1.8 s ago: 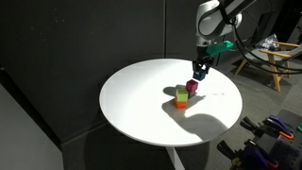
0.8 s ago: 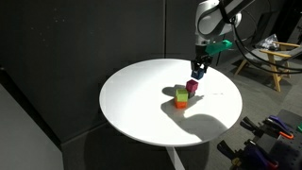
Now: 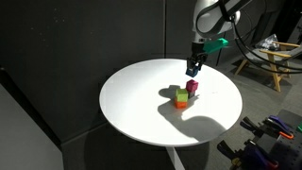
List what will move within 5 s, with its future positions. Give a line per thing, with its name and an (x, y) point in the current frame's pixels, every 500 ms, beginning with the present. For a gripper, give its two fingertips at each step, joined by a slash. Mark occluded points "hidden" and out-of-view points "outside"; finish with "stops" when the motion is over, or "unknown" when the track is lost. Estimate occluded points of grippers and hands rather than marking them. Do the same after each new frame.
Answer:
blue cube: (192, 71) (192, 72) (192, 73) (192, 74) (193, 75) (194, 78) (195, 75) (195, 76) (195, 78) stops
gripper: (199, 70)/(193, 73) (199, 71)/(193, 74) (200, 71)/(194, 75) (199, 71)/(193, 75) (200, 73)/(194, 77) (202, 75)/(196, 79) (203, 73)/(196, 76) (202, 74)/(195, 77) (202, 76)/(195, 79) (203, 75)/(193, 79) (203, 72)/(191, 76)

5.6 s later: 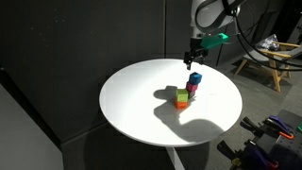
gripper: (201, 64)/(190, 69) (199, 68)/(189, 74) (199, 70)/(189, 77) (198, 71)/(189, 77) (196, 76)/(186, 83) (194, 80)/(182, 86) (191, 82)/(179, 87) (190, 83)/(176, 87) (188, 84)/(174, 87) stops

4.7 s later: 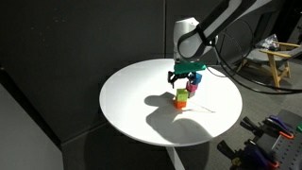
lime green cube: (182, 95) (182, 95) (182, 95) (182, 95) (182, 95) (183, 95) (184, 95) (183, 95) (183, 90) (183, 85) (186, 78)
gripper: (189, 85)/(174, 87) (189, 86)/(174, 87) (190, 86)/(175, 88) (191, 88)/(176, 89) (192, 90)/(177, 92) (192, 93)/(179, 94) (188, 93)/(180, 94) (187, 93)/(179, 94) (187, 88)/(179, 90) (187, 83)/(180, 86) (189, 77)/(182, 80)

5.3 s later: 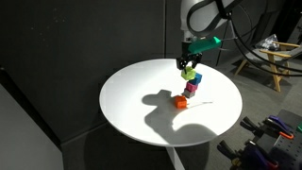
lime green cube: (188, 73) (192, 69) (194, 69) (193, 68) (192, 63) (195, 59) (196, 60) (194, 63) (192, 64) (192, 64) (193, 66)
gripper: (193, 71)/(185, 74) (197, 66)/(191, 69) (198, 66)/(192, 69) (198, 66)/(191, 70) (196, 61)/(190, 64) (198, 57)/(193, 60) (200, 57)/(195, 61) (198, 61)/(193, 64) (195, 61)/(191, 65) (195, 62)/(191, 65) (197, 64)/(192, 67)

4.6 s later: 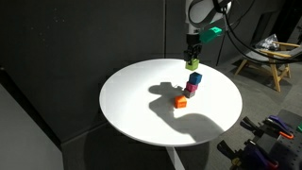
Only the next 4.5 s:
lime green cube: (192, 65) (193, 67) (195, 68) (197, 69) stops
gripper: (196, 62)/(191, 65) (197, 64)/(192, 67) (199, 65)/(194, 69) (200, 67)/(196, 70) (202, 64)/(194, 70) (202, 63)/(193, 69) (201, 58)/(190, 63) (202, 55)/(190, 60) (206, 51)/(194, 57) (208, 51)/(196, 55)

